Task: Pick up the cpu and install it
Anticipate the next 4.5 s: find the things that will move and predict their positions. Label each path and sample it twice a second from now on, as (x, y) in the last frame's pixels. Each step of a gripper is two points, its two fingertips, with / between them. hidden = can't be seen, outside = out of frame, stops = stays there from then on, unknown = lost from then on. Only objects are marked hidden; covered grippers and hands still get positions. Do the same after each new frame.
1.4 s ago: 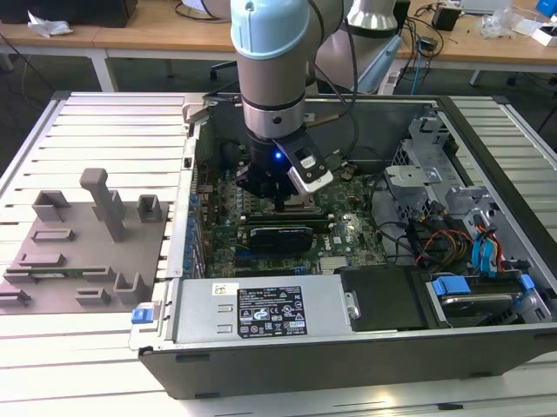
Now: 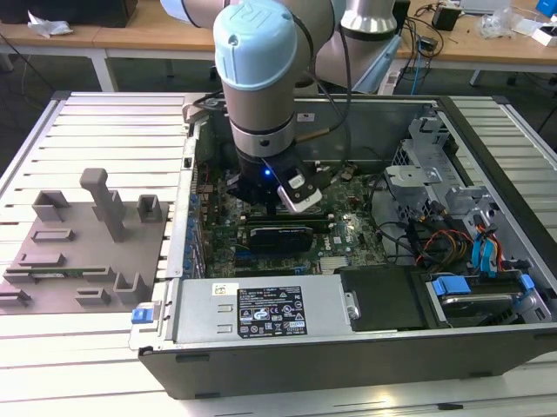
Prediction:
gripper: (273, 211)/(272, 211) (270, 211)/(270, 211) (269, 211)/(269, 211) (269, 211)/(268, 211) (269, 208)/(268, 208) (269, 200)/(269, 200) (276, 198)/(275, 198) (288, 198)/(287, 198) (295, 195)/(295, 195) (295, 188)/(295, 188)

